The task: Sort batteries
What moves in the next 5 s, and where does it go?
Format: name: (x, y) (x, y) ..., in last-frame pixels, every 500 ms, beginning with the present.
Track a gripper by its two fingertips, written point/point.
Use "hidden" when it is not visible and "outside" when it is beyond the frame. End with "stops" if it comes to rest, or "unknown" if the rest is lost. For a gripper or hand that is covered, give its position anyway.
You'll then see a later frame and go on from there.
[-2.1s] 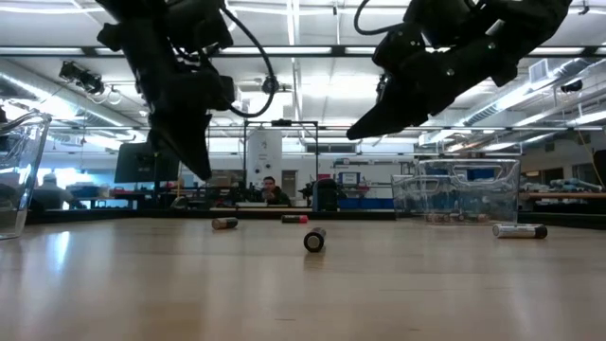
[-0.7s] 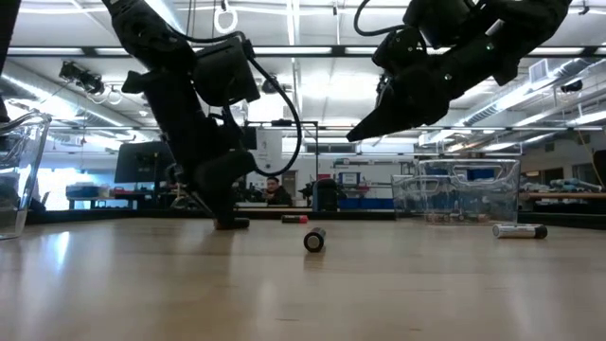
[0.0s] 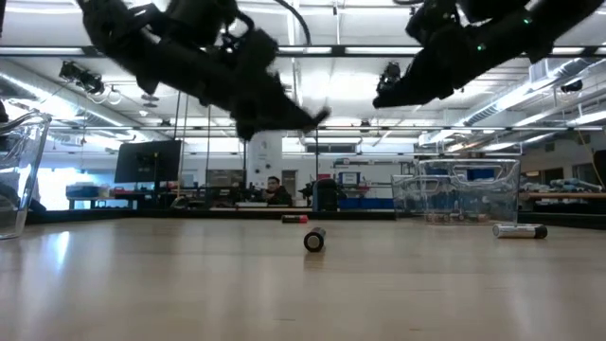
copper and black battery: (315, 121) (312, 49) (312, 49) (312, 49) (315, 51) (354, 88) (423, 159) (451, 200) (456, 212) (455, 215) (455, 217)
robot's left gripper: (312, 128)/(314, 126) (314, 56)/(314, 52) (314, 48)/(314, 44) (314, 49)/(314, 46) (314, 65)/(315, 57) (304, 112)/(310, 106) (304, 142)/(311, 139) (300, 150)/(306, 147) (289, 159)/(294, 155) (291, 191)/(293, 190) (282, 216)/(287, 218)
robot's right gripper: (375, 106)/(374, 107) (356, 25)/(354, 34) (321, 17)/(319, 38) (311, 32)/(311, 39) (311, 35)/(311, 39) (341, 70)/(342, 73) (427, 157)/(430, 157) (452, 206)/(456, 205) (454, 196)/(463, 194) (443, 159)/(444, 159) (436, 150)/(436, 151)

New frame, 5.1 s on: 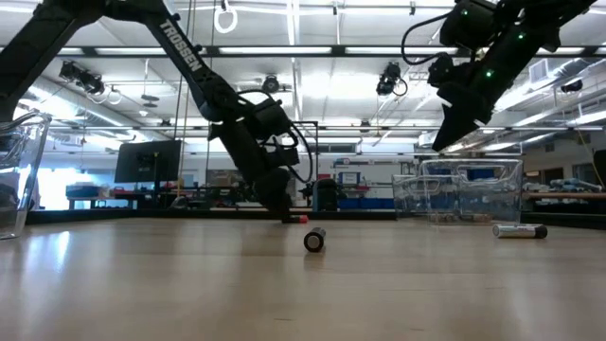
red and black battery: (294, 219) (296, 209) (298, 161) (208, 84) hidden hidden hidden hidden hidden hidden hidden
robot's left gripper: (284, 219)/(288, 221) (285, 223)/(285, 224) (294, 167)/(295, 167) (223, 53)/(222, 50) outside outside outside outside outside (179, 47)/(179, 47) (241, 69)/(241, 69)
robot's right gripper: (435, 149)/(435, 150) (435, 149)/(435, 149) (435, 149)/(435, 149) (434, 149)/(435, 149) (429, 146)/(430, 146) (425, 143)/(426, 143) (419, 137)/(419, 137) (418, 136)/(418, 136) (417, 135)/(418, 135) (405, 123)/(405, 123) (388, 121)/(388, 121)

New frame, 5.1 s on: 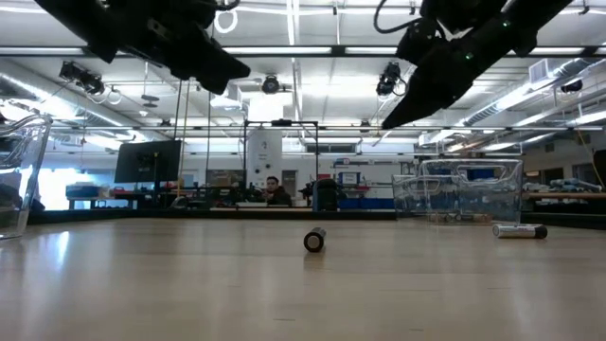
silver and black battery: (520, 231) (520, 231) (520, 231) (520, 231) (520, 231) (519, 231) (506, 145) hidden hidden hidden hidden
robot's left gripper: (246, 73)/(246, 72) (268, 88)/(268, 87) (272, 97)/(272, 97) (272, 99)/(271, 98) (271, 100)/(271, 99) (271, 99)/(271, 99) (271, 99)/(271, 99) (271, 100)/(271, 100) (269, 104)/(269, 104) (265, 112)/(265, 112) (265, 113)/(265, 112)
robot's right gripper: (384, 126)/(384, 126) (379, 131)/(378, 133) (408, 183)/(405, 184) (514, 212)/(493, 210) (511, 224)/(491, 223) (513, 242)/(507, 241) (495, 162)/(488, 164) outside outside outside outside

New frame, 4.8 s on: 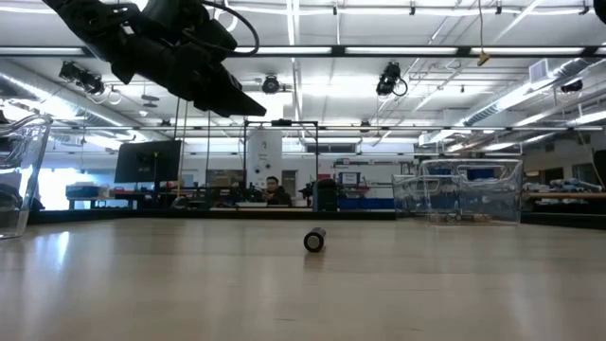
black battery: (314, 240) (314, 240) (314, 240) (314, 240) (314, 240) (319, 240) (325, 240) (331, 240) (385, 144) (448, 145) (457, 188)
robot's right gripper: outside outside (445, 68)/(437, 87) (386, 142)/(383, 162) (308, 205)/(321, 212) (310, 216)/(323, 219) (308, 248)/(319, 240) (315, 252)/(321, 244) (373, 129)/(384, 137) (439, 148)/(456, 147) (449, 193)/(466, 189)

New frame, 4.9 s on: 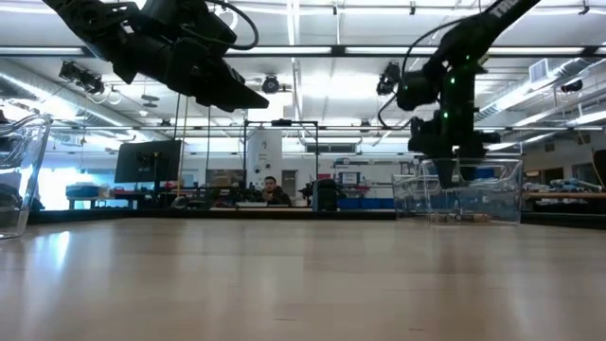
black battery: (456, 185) (460, 199) (461, 215) stops
robot's left gripper: (267, 105)/(267, 104) (267, 105)/(267, 105) (267, 105)/(267, 105) (278, 84)/(277, 83) (285, 60)/(285, 60) (255, 46)/(255, 45) (229, 66)/(228, 65) (211, 70)/(210, 70) (191, 65)/(190, 65) (173, 78)/(172, 78) (158, 93)/(157, 92)
robot's right gripper: (446, 186)/(463, 183) (454, 208)/(473, 202) (452, 209)/(475, 203) (441, 169)/(442, 169) (408, 141)/(409, 141) (393, 138)/(393, 138) (424, 92)/(424, 92) (456, 93)/(456, 94) (467, 105)/(467, 106) (473, 123)/(473, 124) (487, 120)/(487, 121)

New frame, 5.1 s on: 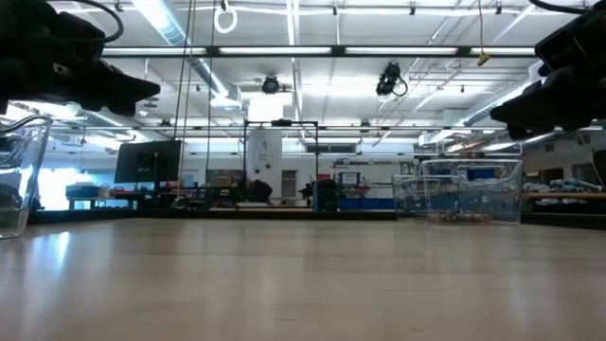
robot's left gripper: (158, 90)/(158, 90) (162, 67)/(162, 66) (164, 69)/(163, 69) (162, 62)/(161, 62) (167, 84)/(167, 83) (169, 103)/(169, 103) (170, 88)/(170, 88) stops
robot's right gripper: (492, 117)/(491, 117) (481, 111)/(481, 111) (474, 111)/(474, 111) (472, 105)/(472, 105) (461, 120)/(461, 120) (458, 124)/(458, 124) stops

